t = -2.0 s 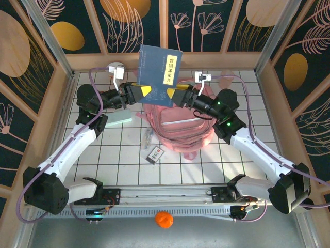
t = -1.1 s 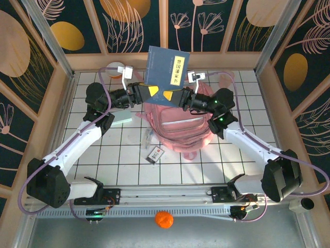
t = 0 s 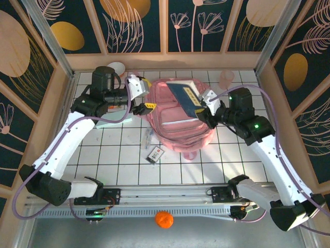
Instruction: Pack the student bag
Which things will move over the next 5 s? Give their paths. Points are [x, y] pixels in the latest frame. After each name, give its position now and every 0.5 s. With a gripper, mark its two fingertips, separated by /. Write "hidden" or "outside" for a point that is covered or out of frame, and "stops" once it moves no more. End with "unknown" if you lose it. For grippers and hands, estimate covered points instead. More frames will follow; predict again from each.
blue book with yellow label: [187, 99] [174, 116] [173, 116] [179, 113] [185, 110] [199, 101] [215, 92] [225, 104] [234, 112] [232, 120] [213, 117]
pink backpack: [180, 114] [180, 114] [180, 114] [180, 114] [180, 114] [180, 114] [180, 114] [180, 114] [181, 112] [184, 109] [185, 107]
robot's left gripper: [151, 86]/[156, 104] [163, 100]/[165, 116] [167, 114]/[167, 116] [165, 109]/[165, 110] [170, 106]/[170, 107] [168, 94]/[171, 106] [174, 106]/[180, 121] [180, 118]/[184, 132] [181, 118]/[181, 118] [183, 91]/[183, 91] [185, 86]/[185, 86]
robot's right gripper: [195, 111]/[197, 110] [190, 122]/[191, 120] [188, 120]/[188, 118] [195, 119]/[198, 111] [195, 116]/[196, 111] [203, 108]/[203, 107] [224, 96]/[224, 96] [229, 109]/[230, 110] [234, 114]/[235, 115] [237, 121]/[237, 122] [214, 122]/[214, 124]

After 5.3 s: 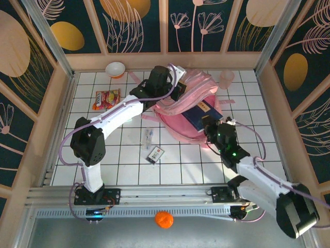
blue book with yellow label: [200, 113] [194, 103] hidden hidden [184, 102] hidden hidden hidden hidden hidden hidden
pink backpack: [185, 106] [186, 106] [186, 107] [185, 107] [183, 107] [178, 110] [178, 112] [178, 112] [178, 112] [178, 111] [180, 108]
robot's left gripper: [184, 85]/[184, 85] [186, 85]/[186, 85] [186, 85]/[186, 85] [185, 84]/[185, 84] [183, 88]/[183, 88] [179, 119]/[179, 119] [176, 114]/[181, 124] [135, 103]/[146, 105] [131, 111]/[141, 111] [132, 110]/[141, 111] [137, 111]/[146, 113]
robot's right gripper: [204, 118]/[204, 119] [196, 106]/[196, 107] [188, 100]/[188, 102] [189, 107]/[190, 116] [201, 111]/[203, 120] [210, 106]/[217, 113] [202, 106]/[212, 107] [179, 128]/[186, 119] [175, 144]/[177, 131] [176, 138]/[176, 138] [183, 114]/[183, 114]

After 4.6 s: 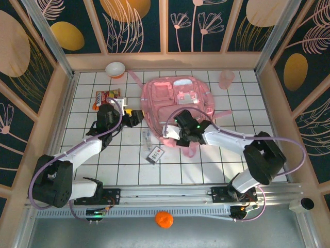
pink backpack: [178, 111] [180, 108] [181, 105] [181, 105] [182, 104] [182, 105] [183, 105] [183, 105] [181, 105] stops
robot's left gripper: [133, 110]/[143, 111] [138, 112]/[146, 115] [143, 120]/[150, 122] [151, 119]/[151, 120] [150, 120]/[152, 121] [145, 120]/[153, 123] [148, 117]/[154, 121] [153, 118]/[153, 118] [154, 120]/[154, 120] [160, 123]/[160, 123] [167, 124]/[169, 130]
robot's right gripper: [176, 137]/[176, 137] [183, 116]/[183, 115] [184, 117]/[184, 117] [185, 117]/[185, 116] [186, 118]/[186, 117] [185, 115]/[185, 115] [185, 116]/[185, 115] [186, 115]/[186, 115] [184, 119]/[184, 118] [177, 117]/[177, 116] [175, 121]/[176, 120]

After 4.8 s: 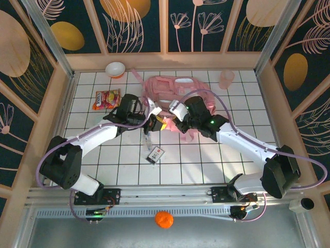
pink backpack: [179, 104] [180, 107] [181, 109] [183, 111] [182, 110] [182, 109] [182, 109] [182, 108] [181, 107] stops
robot's left gripper: [166, 125]/[166, 125] [161, 112]/[165, 126] [166, 111]/[168, 125] [171, 123]/[171, 123] [171, 120]/[171, 120] stops
robot's right gripper: [175, 118]/[175, 118] [185, 123]/[185, 123] [184, 128]/[184, 127] [190, 119]/[194, 114] [180, 129]/[184, 130] [180, 127]/[184, 129] [179, 124]/[183, 125] [180, 121]/[182, 122] [176, 119]/[179, 119] [180, 119]/[180, 119] [188, 120]/[188, 120]

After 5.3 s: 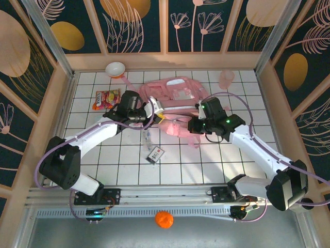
pink backpack: [177, 106] [176, 107] [175, 106] [175, 106] [174, 107] [173, 109] [172, 110] [171, 111] [170, 110] stops
robot's left gripper: [163, 116]/[163, 116] [163, 118]/[163, 118] [164, 117]/[164, 117] [165, 116]/[165, 116] [165, 118]/[165, 118] [171, 117]/[172, 128] [173, 131]/[173, 131] [176, 134]/[176, 134] [177, 134]/[177, 134] [170, 128]/[170, 128] [157, 116]/[160, 126]
robot's right gripper: [189, 127]/[189, 127] [169, 129]/[176, 129] [174, 123]/[175, 124] [179, 121]/[179, 121] [184, 125]/[184, 125] [180, 133]/[180, 133] [181, 136]/[181, 136] [185, 134]/[187, 134] [187, 132]/[187, 132] [193, 132]/[193, 132] [172, 135]/[172, 135]

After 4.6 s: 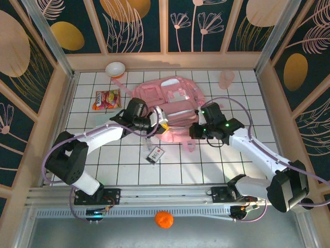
robot's left gripper: [167, 127]/[167, 127] [158, 114]/[161, 126] [164, 131]/[164, 133] [160, 131]/[160, 131] [159, 125]/[159, 137] [164, 111]/[166, 127] [165, 116]/[164, 131] [167, 114]/[167, 114] [166, 105]/[166, 105] [166, 103]/[166, 103] [166, 102]/[166, 102]
robot's right gripper: [190, 133]/[190, 133] [170, 134]/[170, 134] [167, 135]/[167, 135] [184, 129]/[184, 129] [178, 134]/[179, 134] [179, 133]/[184, 134] [180, 133]/[186, 134] [185, 129]/[191, 130] [181, 124]/[188, 123] [182, 133]/[189, 131] [184, 136]/[191, 129]

